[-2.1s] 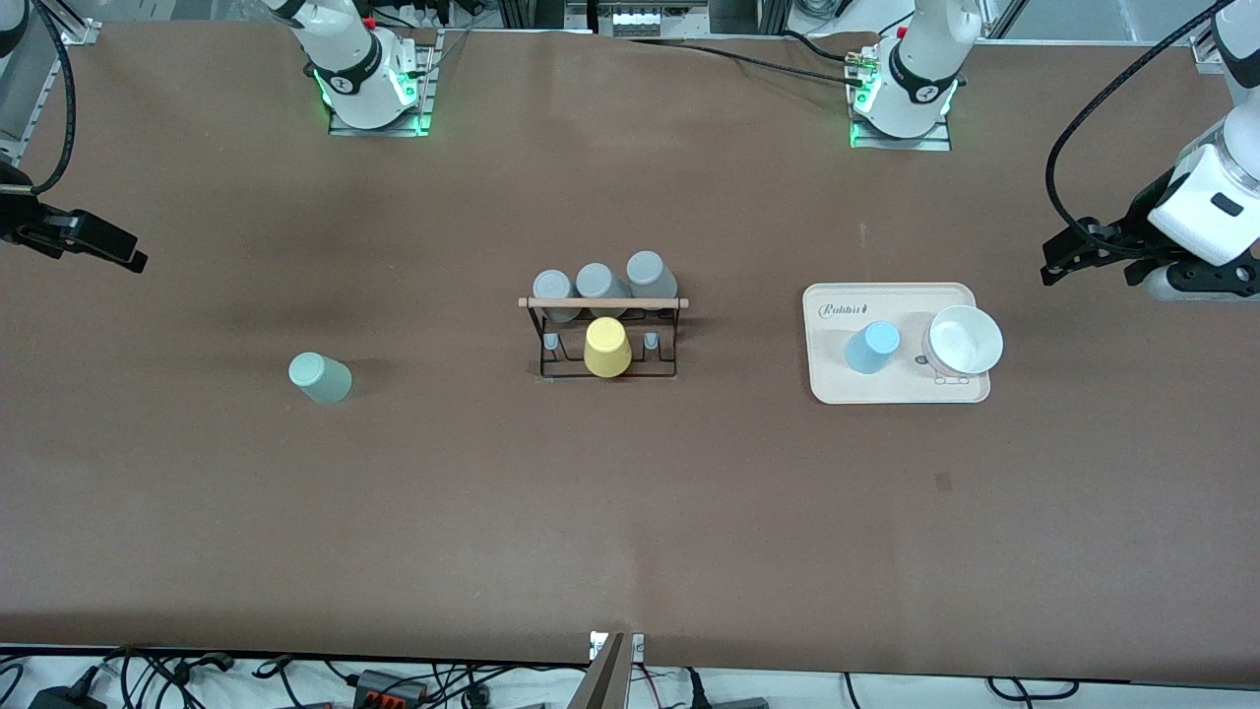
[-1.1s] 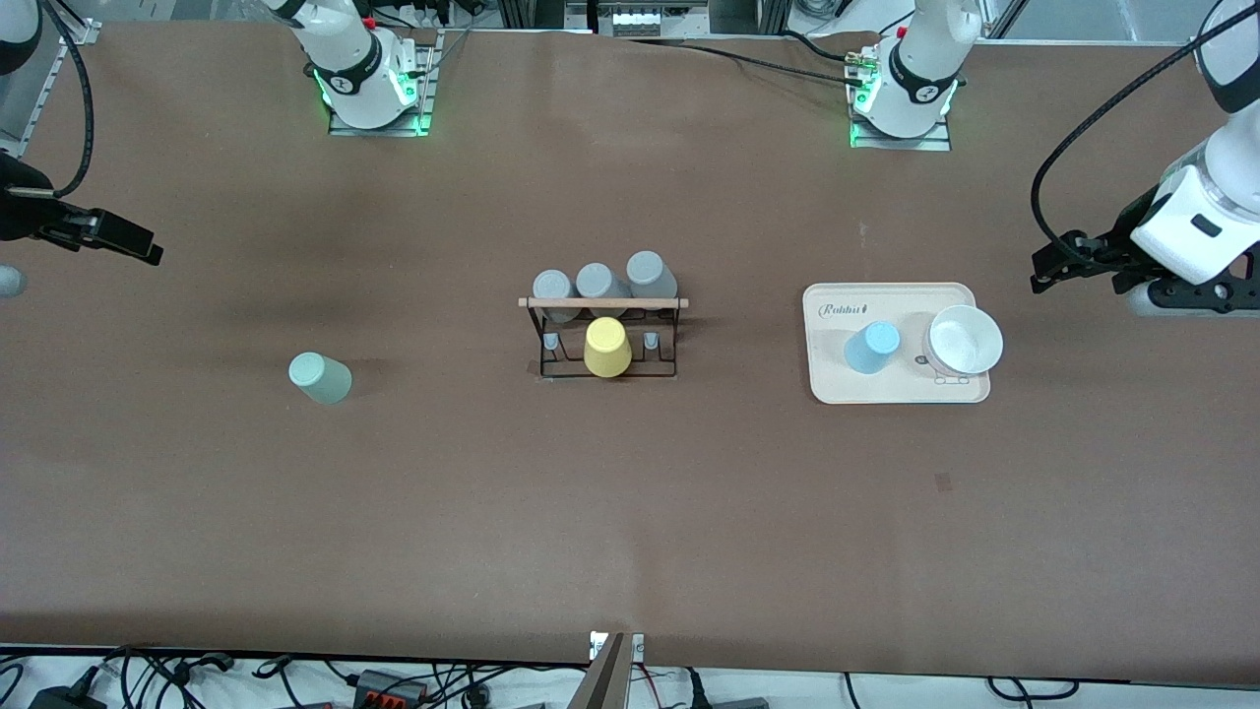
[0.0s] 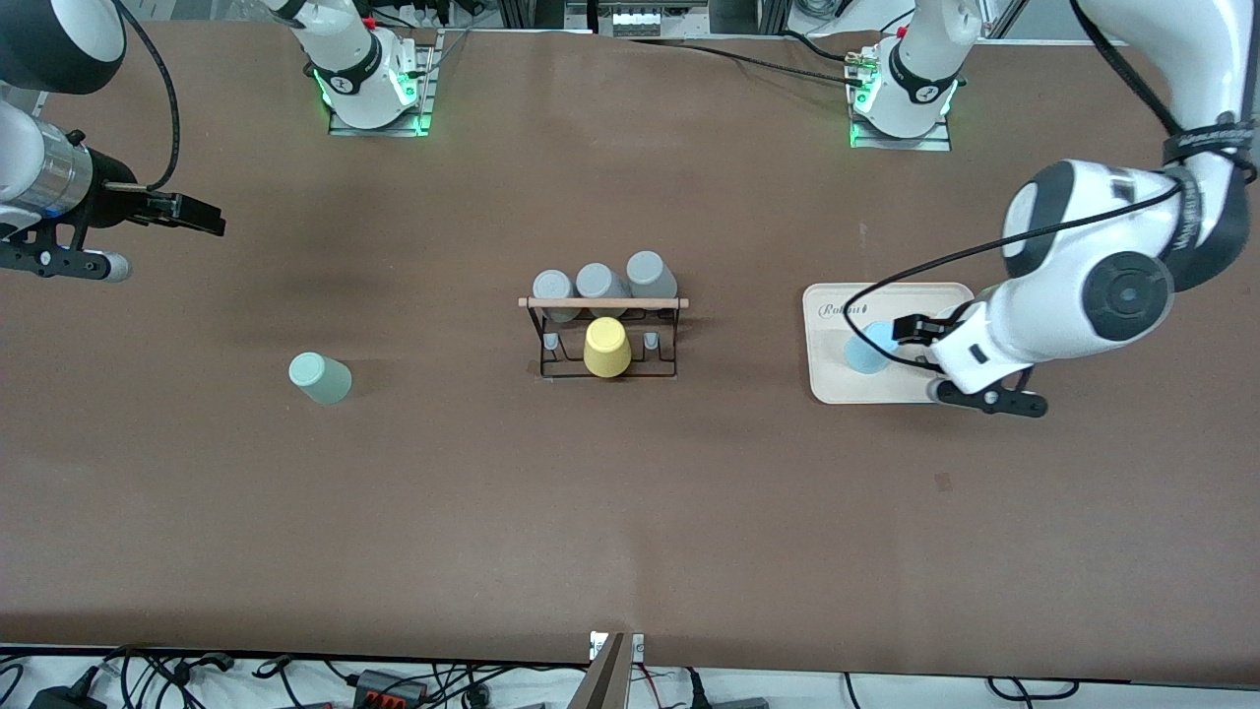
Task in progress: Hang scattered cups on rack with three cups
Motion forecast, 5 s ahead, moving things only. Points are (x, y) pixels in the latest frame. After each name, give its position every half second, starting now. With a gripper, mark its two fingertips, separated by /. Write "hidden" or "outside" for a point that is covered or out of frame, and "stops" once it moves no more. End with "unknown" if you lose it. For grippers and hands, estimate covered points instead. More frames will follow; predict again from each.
blue cup: (872, 347) (872, 347) (871, 347) (868, 349) (866, 349) (872, 364) (853, 382) (754, 358) (677, 337) (656, 340) (654, 340)
robot's left gripper: (905, 338)/(968, 347) (867, 352)/(924, 363) (856, 343)/(910, 348) (854, 335)/(905, 338) (851, 335)/(899, 338) (860, 348)/(896, 350) (855, 366)/(898, 371) (730, 318)/(774, 334) (664, 304)/(705, 322) (645, 309)/(686, 320) (639, 313)/(680, 318)

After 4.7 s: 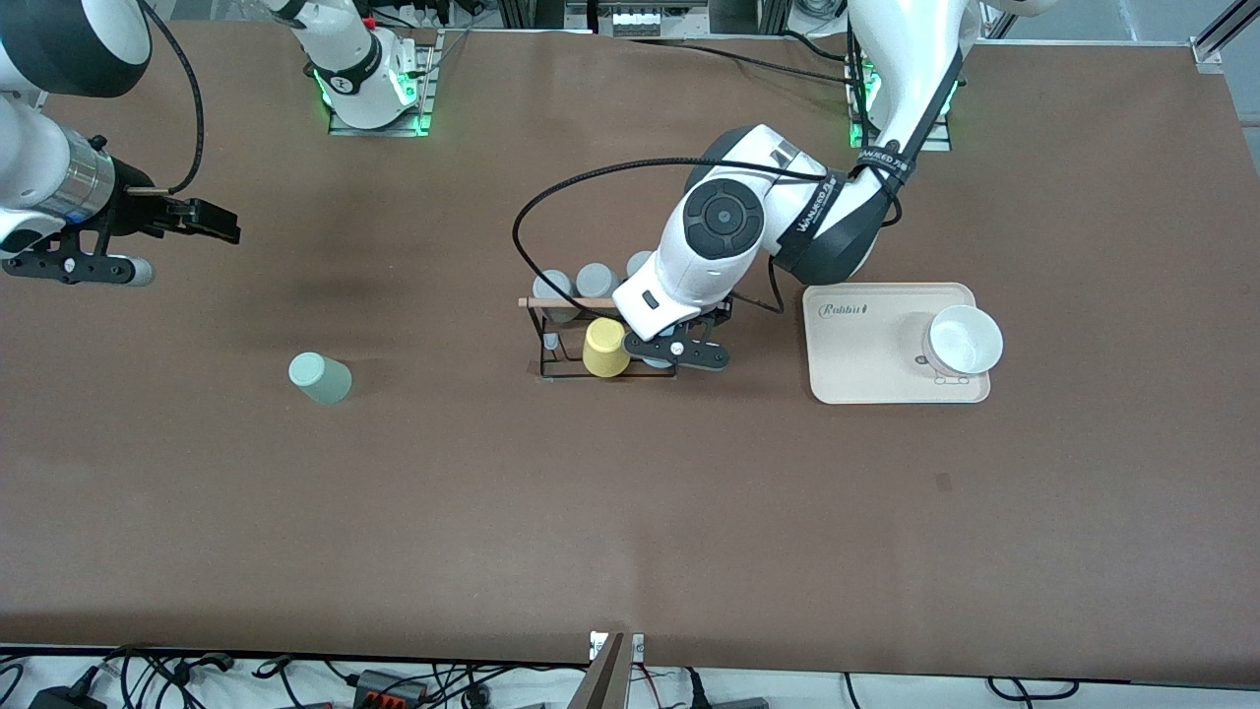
robot's left gripper: (644, 314)/(685, 321) (636, 312)/(677, 316) (635, 320)/(675, 323) (634, 322)/(673, 325) (627, 323)/(676, 327) (636, 308)/(697, 312) (759, 367)/(826, 362) (908, 398)/(982, 393) (1071, 369)/(1151, 364) (1061, 340)/(1138, 335) (1060, 321)/(1135, 315)
robot's right gripper: (165, 231)/(234, 237) (167, 231)/(235, 236) (171, 230)/(239, 235) (172, 232)/(239, 238) (189, 257)/(253, 262) (214, 289)/(275, 293) (243, 324)/(302, 325) (265, 352)/(320, 353) (271, 365)/(325, 366) stops

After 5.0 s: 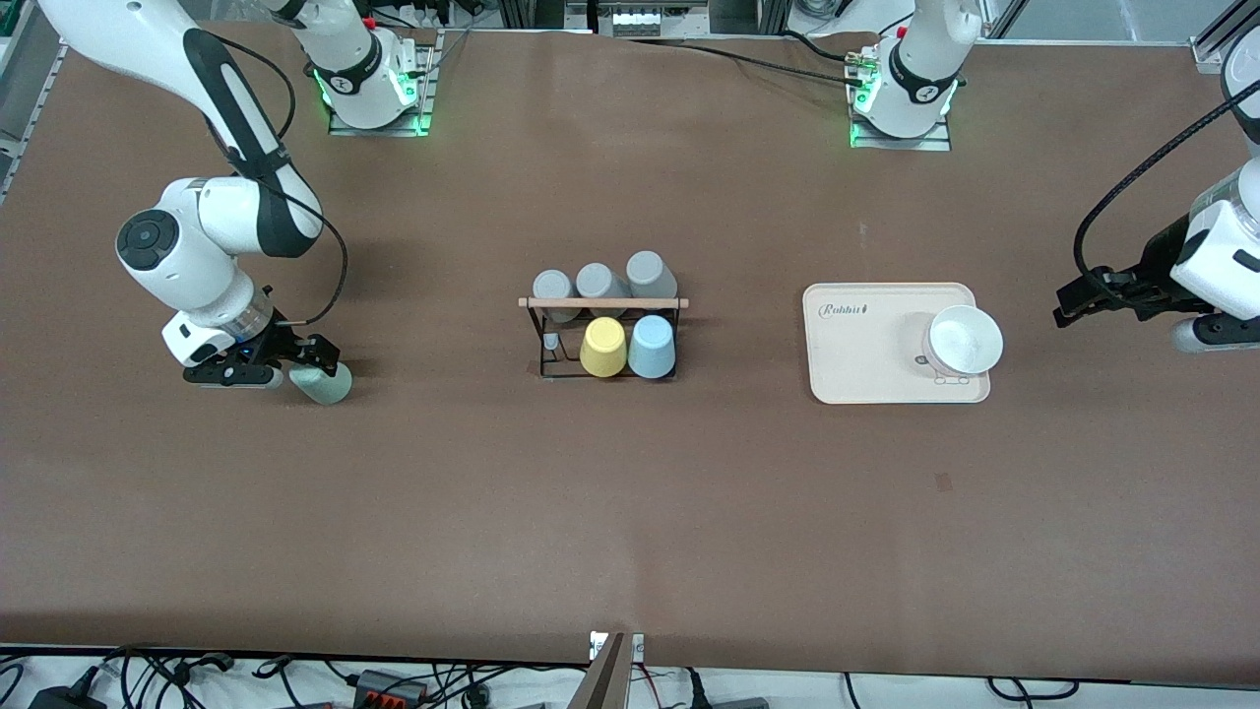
mint green cup: (321, 376) (321, 376) (320, 378) (316, 369) (372, 332) (462, 329) (508, 337) (539, 339) (550, 337) stops
robot's left gripper: (1060, 320)/(1134, 315) (1058, 313)/(1132, 307) (1076, 302)/(1153, 296) (1067, 295)/(1144, 292) (1067, 293)/(1144, 290) (1066, 294)/(1143, 292) (1057, 294)/(1134, 293) (1064, 295)/(1141, 293) (1061, 296)/(1137, 294) stops
robot's right gripper: (279, 371)/(331, 372) (283, 372)/(334, 373) (294, 377)/(328, 378) (288, 369)/(324, 369) (334, 328)/(374, 332) (428, 317)/(468, 326) (486, 328)/(526, 337) (513, 326)/(553, 334) (520, 326)/(560, 333) (527, 328)/(567, 334) (526, 336)/(565, 343)

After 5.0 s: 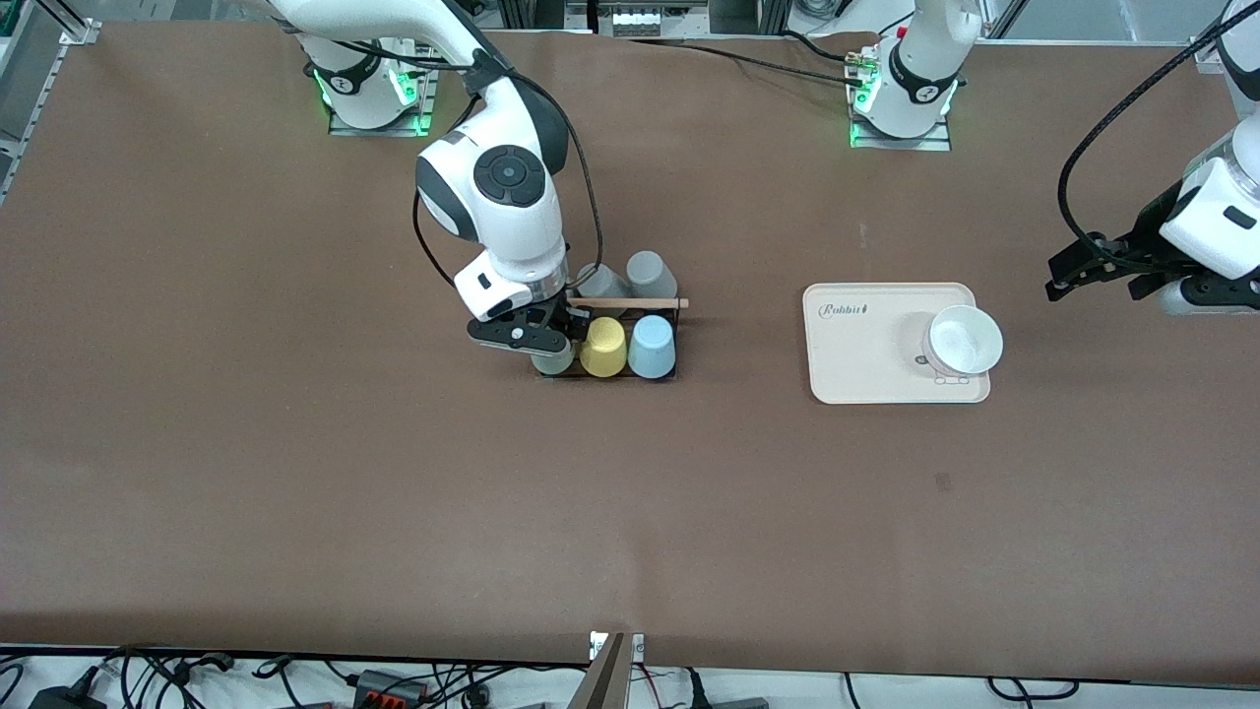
robot's right gripper: (527, 337)/(566, 344) (532, 340)/(570, 347) (536, 340)/(573, 347) (525, 336)/(581, 347) (505, 338)/(562, 351) (425, 328)/(488, 340) (208, 305)/(278, 312) (32, 259)/(108, 274) (41, 249)/(114, 265) (42, 253)/(114, 267) (46, 260)/(125, 270)

